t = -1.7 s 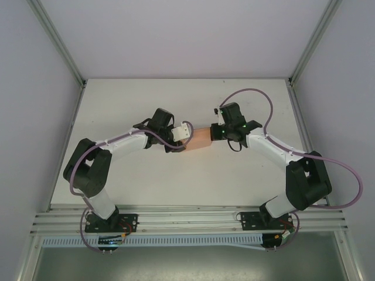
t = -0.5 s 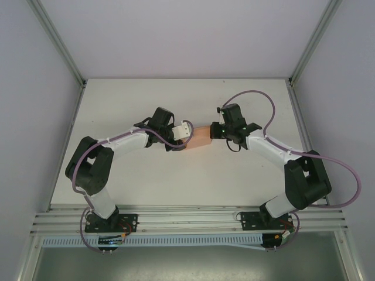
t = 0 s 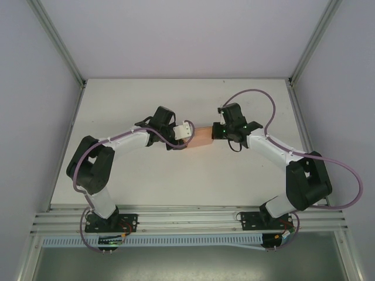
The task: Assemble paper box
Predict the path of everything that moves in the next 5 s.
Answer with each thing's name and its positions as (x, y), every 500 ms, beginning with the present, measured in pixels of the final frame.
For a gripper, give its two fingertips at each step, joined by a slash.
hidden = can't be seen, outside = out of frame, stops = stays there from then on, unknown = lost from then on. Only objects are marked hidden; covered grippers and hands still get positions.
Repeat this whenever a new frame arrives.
salmon-pink paper box: (196, 138) (196, 137) (195, 134) (194, 133) (193, 132) stops
robot's left gripper: (184, 135)/(186, 143) (185, 135)/(186, 142) (179, 133)/(184, 149) (170, 117)/(181, 130) (169, 118)/(176, 123) (172, 125)/(175, 128) (171, 123)/(175, 127) (171, 119)/(174, 123) (172, 122)/(174, 125) stops
robot's right gripper: (215, 129)/(215, 129) (214, 130)/(214, 130) (213, 126)/(213, 126) (209, 126)/(209, 126) (207, 126)/(207, 126) (207, 126)/(207, 126) (207, 126)/(207, 126) (206, 125)/(206, 125) stops

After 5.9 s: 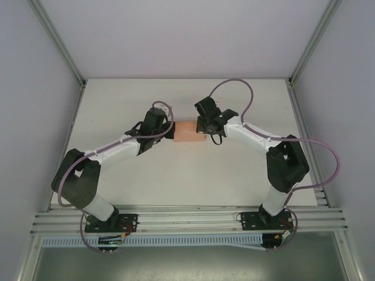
robot's left gripper: (173, 125)/(173, 125) (174, 127)/(174, 127) (174, 127)/(174, 127) (178, 128)/(178, 128) (179, 129)/(179, 129) (177, 134)/(181, 135) (174, 134)/(185, 136) (172, 130)/(180, 129) (177, 133)/(180, 133) stops
robot's right gripper: (203, 126)/(203, 126) (203, 125)/(203, 125) (195, 127)/(204, 126) (198, 116)/(212, 116) (204, 126)/(216, 128) (204, 126)/(214, 129) (204, 126)/(212, 129) (204, 126)/(211, 128) (205, 126)/(210, 128) (208, 128)/(212, 128) (209, 128)/(212, 128)

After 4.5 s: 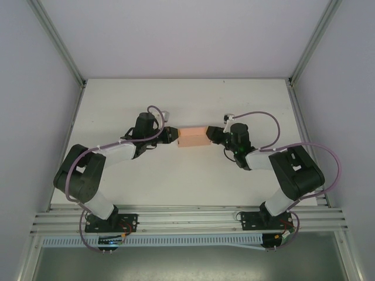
salmon-pink paper box: (195, 136) (195, 136) (196, 136) (195, 135) (195, 135) (195, 135) (195, 135) (197, 131) (199, 128) hidden hidden
robot's left gripper: (177, 133)/(179, 133) (178, 133)/(179, 133) (179, 134)/(179, 134) (177, 131)/(181, 131) (168, 119)/(184, 119) (140, 122)/(159, 120) (133, 130)/(153, 127) (131, 133)/(151, 130) (128, 134)/(148, 130) (128, 134)/(148, 131) (122, 127)/(143, 124)
robot's right gripper: (208, 128)/(212, 128) (209, 128)/(212, 128) (210, 129)/(212, 128) (208, 126)/(212, 125) (200, 116)/(214, 113) (187, 132)/(189, 112) (192, 141)/(189, 122) (193, 138)/(192, 130) (198, 133)/(197, 125) (196, 146)/(195, 129) (206, 135)/(217, 116)

